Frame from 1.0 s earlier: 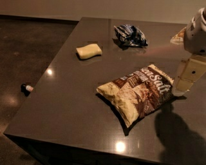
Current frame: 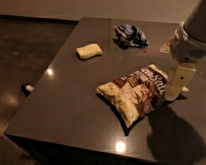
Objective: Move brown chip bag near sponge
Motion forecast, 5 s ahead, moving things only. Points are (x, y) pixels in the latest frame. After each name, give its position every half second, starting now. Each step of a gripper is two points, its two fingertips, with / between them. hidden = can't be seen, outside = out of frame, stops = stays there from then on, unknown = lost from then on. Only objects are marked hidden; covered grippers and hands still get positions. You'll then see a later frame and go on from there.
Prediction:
brown chip bag: (140, 93) (140, 93) (140, 93) (140, 93) (134, 87) (123, 77) (113, 68) (109, 62) (106, 56) (110, 52) (113, 52)
robot gripper: (170, 98)/(162, 50) (165, 102)/(156, 58) (162, 106)/(151, 66) (153, 98)/(148, 73) (142, 87)/(139, 70) (130, 75)/(129, 60) (118, 63)/(118, 51) (114, 57)/(113, 46) (109, 51)/(109, 41) (113, 48)/(113, 38) (116, 48)/(116, 39)

